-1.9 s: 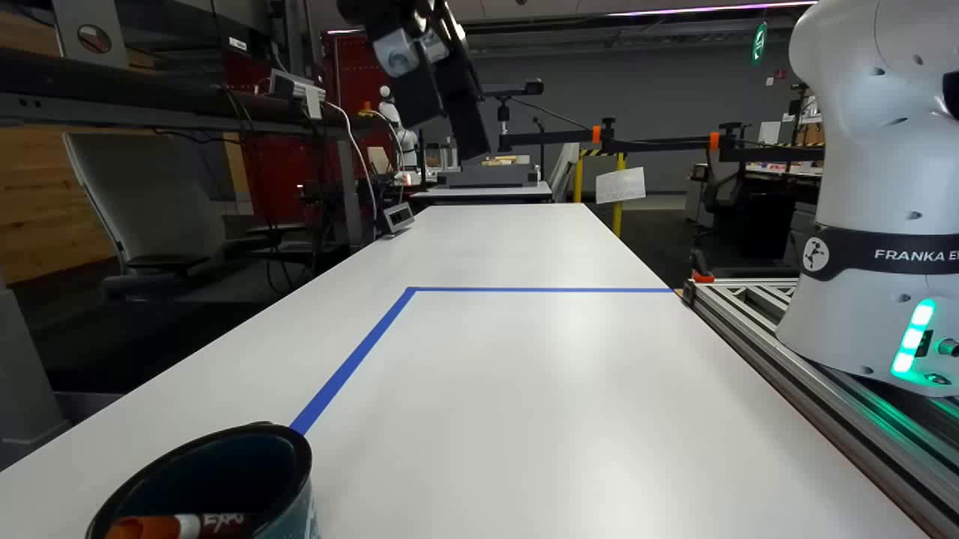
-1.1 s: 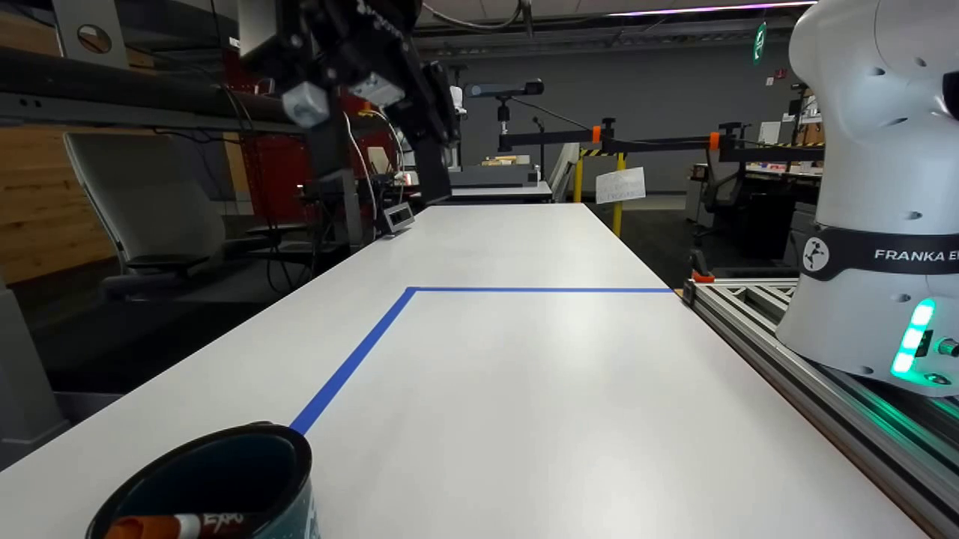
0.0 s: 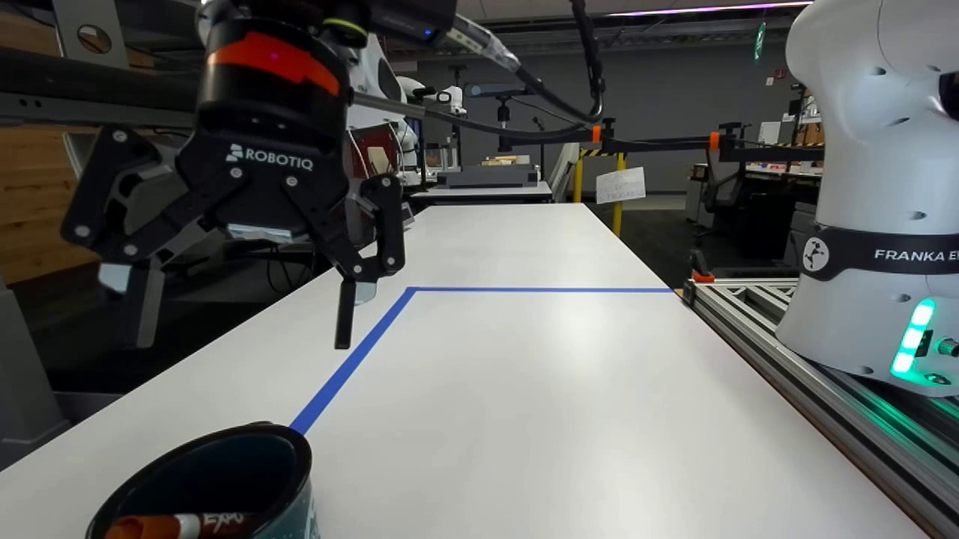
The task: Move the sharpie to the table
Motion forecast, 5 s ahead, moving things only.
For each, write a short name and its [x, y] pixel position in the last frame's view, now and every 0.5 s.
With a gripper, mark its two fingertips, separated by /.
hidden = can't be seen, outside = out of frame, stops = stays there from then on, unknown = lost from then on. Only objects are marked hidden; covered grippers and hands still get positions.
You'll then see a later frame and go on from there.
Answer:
brown Expo marker: [192, 527] [192, 527] [192, 527] [192, 527] [192, 527] [192, 527] [192, 527] [192, 527] [184, 526] [179, 526] [146, 515]
gripper: [337, 346]/[151, 345] [297, 374]/[119, 373] [225, 425]/[102, 423] [200, 459]/[111, 457] [199, 484]/[139, 483] [205, 496]/[155, 495] [218, 512]/[170, 511] [221, 523]/[168, 523] [203, 535]/[161, 534] [192, 538]/[161, 538] [162, 528]/[128, 528]

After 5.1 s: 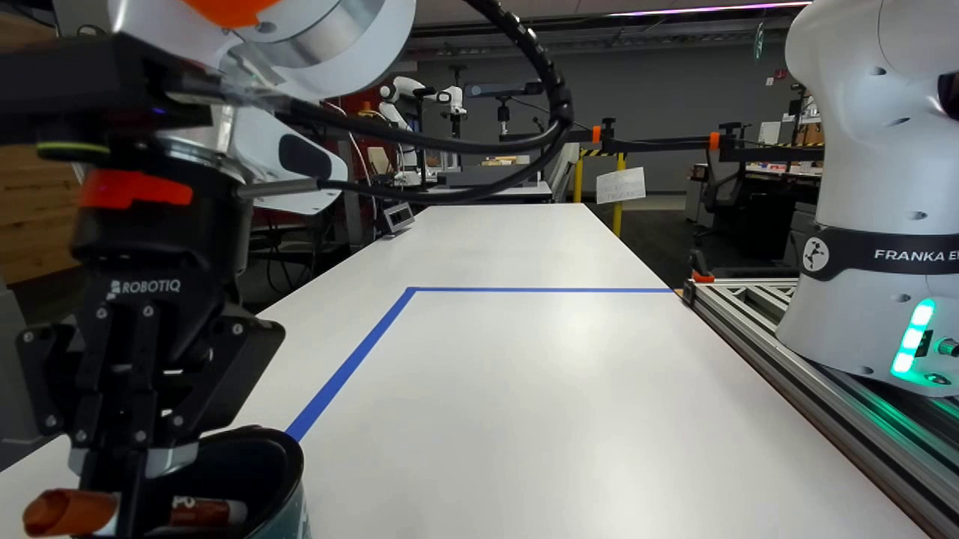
brown Expo marker: [141, 514] [76, 439] [150, 388] [258, 343] [357, 311] [389, 360] [402, 399] [399, 425] [400, 429] [381, 428] [362, 426]
gripper: [152, 523]/[117, 523] [57, 449]/[18, 447] [82, 290]/[47, 286] [269, 257]/[247, 253] [364, 317]/[345, 314] [397, 367]/[380, 364] [409, 407]/[392, 404] [408, 433]/[390, 430] [422, 445]/[367, 437] [405, 397]/[309, 379] [428, 330]/[334, 325]

